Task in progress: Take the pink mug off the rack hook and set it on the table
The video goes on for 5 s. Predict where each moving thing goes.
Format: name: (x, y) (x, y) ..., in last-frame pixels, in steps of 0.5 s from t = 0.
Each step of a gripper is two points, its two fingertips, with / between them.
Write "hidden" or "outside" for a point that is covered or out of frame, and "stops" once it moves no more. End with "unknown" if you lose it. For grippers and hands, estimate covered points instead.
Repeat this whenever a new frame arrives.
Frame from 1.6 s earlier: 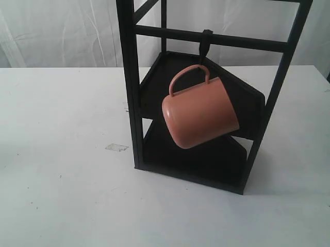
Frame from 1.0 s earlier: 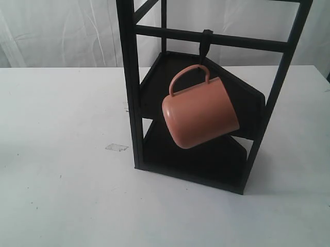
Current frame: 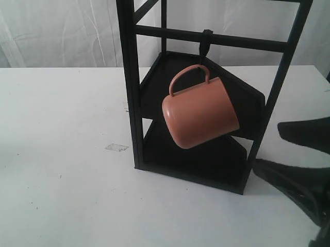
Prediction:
pink mug: (200, 110) (200, 110) (199, 110) (195, 110) (192, 110) (193, 110) (193, 110) (191, 110) (191, 108) (192, 106) (210, 116)
robot's right gripper: (248, 164)/(274, 130) (221, 149)/(245, 118) (212, 143)/(235, 114) (202, 146)/(223, 117) (190, 133)/(212, 107) (177, 139)/(197, 115) (171, 139)/(191, 117) (165, 136)/(185, 114) (168, 129)/(176, 120) (169, 128)/(175, 121) (177, 115)/(183, 108)

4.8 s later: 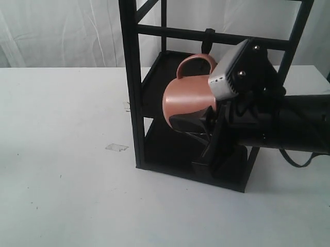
pink mug: (196, 100) (230, 139) (265, 179) (295, 199) (300, 204) (292, 206) (286, 208) (284, 209) stops
robot's right gripper: (173, 123)/(179, 115) (169, 113)/(175, 104) (234, 227)/(239, 218) (286, 225)/(292, 216) (286, 232)/(291, 224) (274, 235)/(279, 228) (267, 231)/(272, 224) (264, 236)/(269, 230) (262, 240)/(271, 227) (258, 236)/(273, 216) (258, 226)/(276, 204)

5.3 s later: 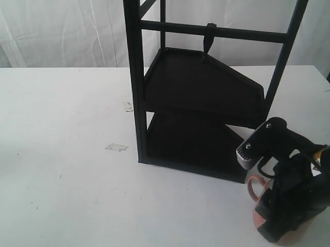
robot's right gripper: (260, 215)/(278, 192) (260, 183)/(282, 161) (283, 138)/(284, 137) (307, 120)/(308, 119) (308, 119)/(308, 119) outside (324, 143)/(324, 143) (321, 167)/(321, 167) (321, 167)/(321, 167) (321, 167)/(321, 167) (304, 198)/(304, 198)

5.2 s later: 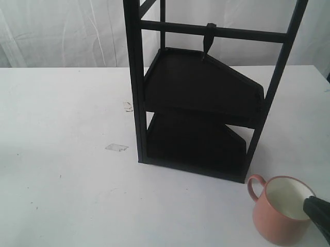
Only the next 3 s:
robot's right gripper: (303, 205)/(303, 205) (323, 194)/(323, 194) outside stops

